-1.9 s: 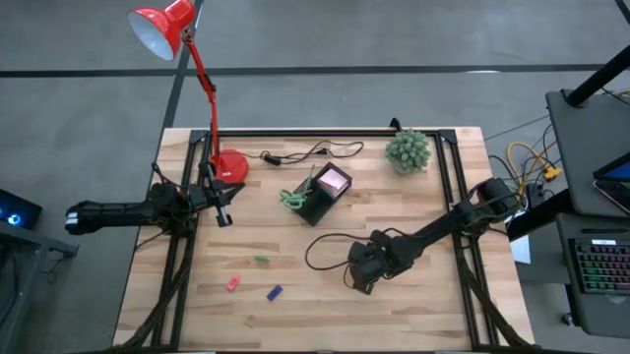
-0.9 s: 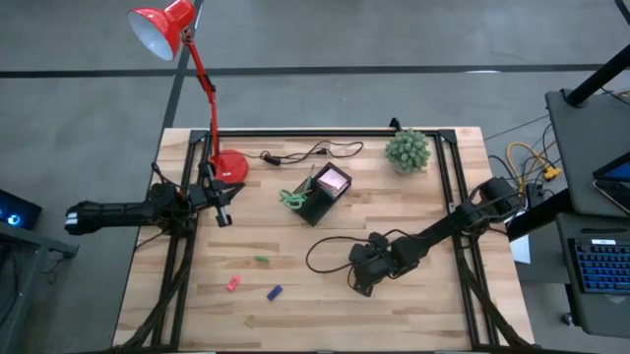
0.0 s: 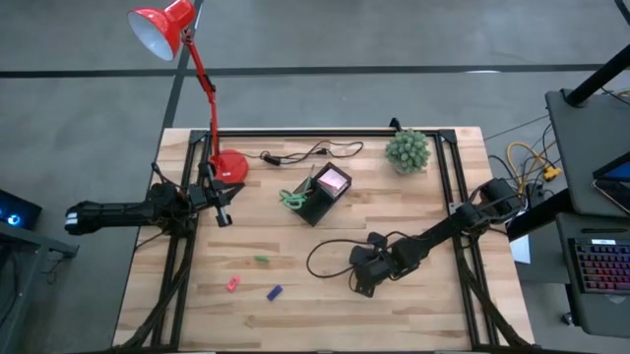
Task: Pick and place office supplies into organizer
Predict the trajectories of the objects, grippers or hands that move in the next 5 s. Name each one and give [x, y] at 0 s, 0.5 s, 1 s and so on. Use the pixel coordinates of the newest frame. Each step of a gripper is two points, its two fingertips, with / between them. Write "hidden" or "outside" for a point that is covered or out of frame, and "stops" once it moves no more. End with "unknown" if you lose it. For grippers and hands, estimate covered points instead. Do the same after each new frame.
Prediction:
robot's right gripper: [357, 271]/[358, 266] [357, 270]/[357, 267] [344, 256]/[345, 254] [324, 224]/[325, 222] [322, 207]/[323, 204] [323, 205]/[323, 203] [321, 205]/[323, 201] [323, 206]/[324, 201] [355, 243]/[359, 233] [393, 271]/[394, 258] [400, 269]/[398, 258]

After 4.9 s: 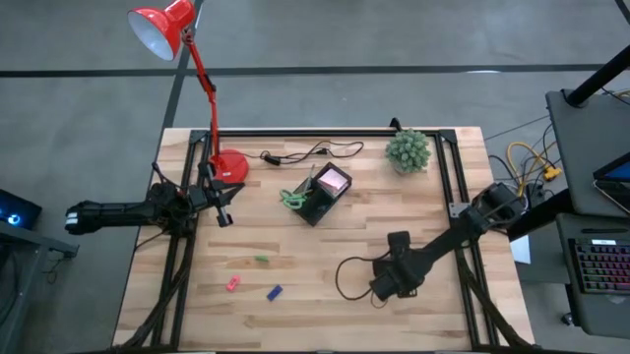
robot's right gripper: [399, 267]/[398, 256] [403, 267]/[401, 257] [399, 264]/[396, 255] [400, 265]/[397, 258] [400, 264]/[399, 261] [386, 259]/[386, 257] [328, 237]/[328, 234] [322, 213]/[323, 211] [322, 207]/[323, 203] [316, 208]/[319, 199] [298, 238]/[299, 231]

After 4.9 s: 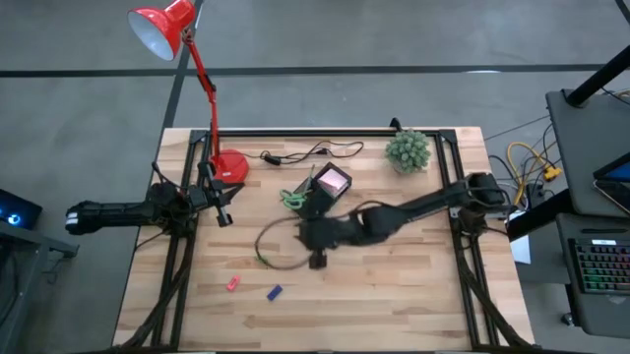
robot's left gripper: [244, 184]/[244, 184] [245, 184]/[245, 184] [245, 185]/[245, 185] [245, 185]/[245, 185] [252, 193]/[253, 200] [271, 224]/[268, 235] [270, 253]/[269, 263] [266, 257]/[265, 267] [265, 255]/[265, 265] [266, 257]/[266, 262] [289, 249]/[289, 249]
robot's right gripper: [295, 232]/[295, 223] [346, 238]/[346, 235] [372, 207]/[372, 207] [379, 184]/[379, 184] stops

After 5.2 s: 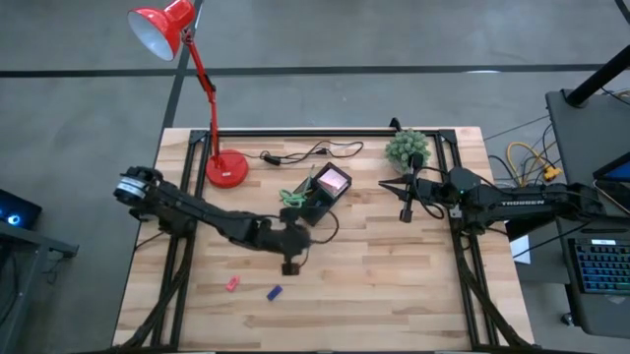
robot's left gripper: [314, 240]/[314, 241] [325, 211]/[325, 211] [325, 210]/[325, 211] [329, 214]/[329, 214] [331, 209]/[331, 209] [334, 205]/[335, 206] [336, 199]/[336, 199] [334, 204]/[334, 204] [326, 205]/[327, 205] [323, 205]/[323, 206] [321, 202]/[324, 208]

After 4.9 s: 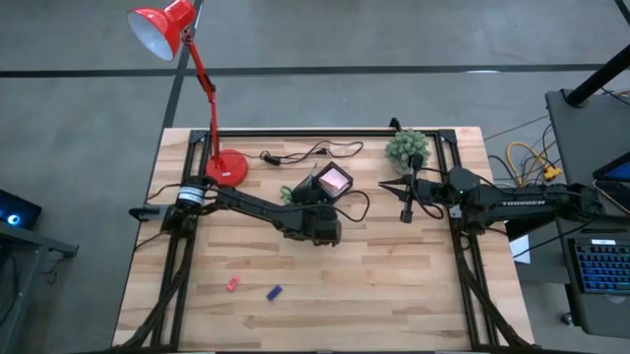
robot's left gripper: [321, 202]/[324, 208] [320, 200]/[325, 207] [316, 199]/[321, 206] [312, 198]/[317, 205] [311, 195]/[317, 206] [312, 218]/[318, 230] [288, 272]/[297, 282] [275, 294]/[284, 304] [272, 292]/[281, 302] [276, 295]/[280, 300] [278, 290]/[279, 292]

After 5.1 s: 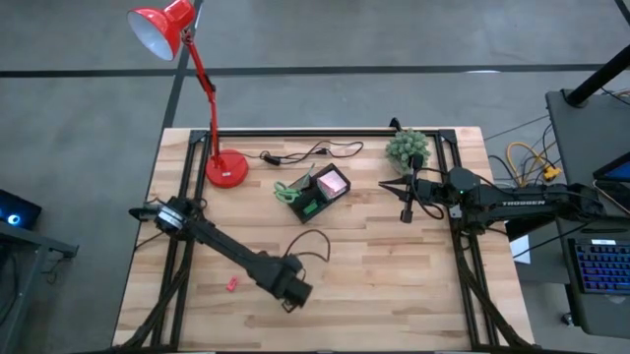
robot's left gripper: [281, 286]/[283, 288] [307, 250]/[308, 252] [314, 210]/[315, 212] [312, 206]/[314, 207] [312, 206]/[313, 208] [310, 203]/[315, 210] [314, 220]/[319, 227] [267, 263]/[273, 271] [229, 279]/[236, 284] [232, 279]/[240, 284] [232, 284]/[239, 289]

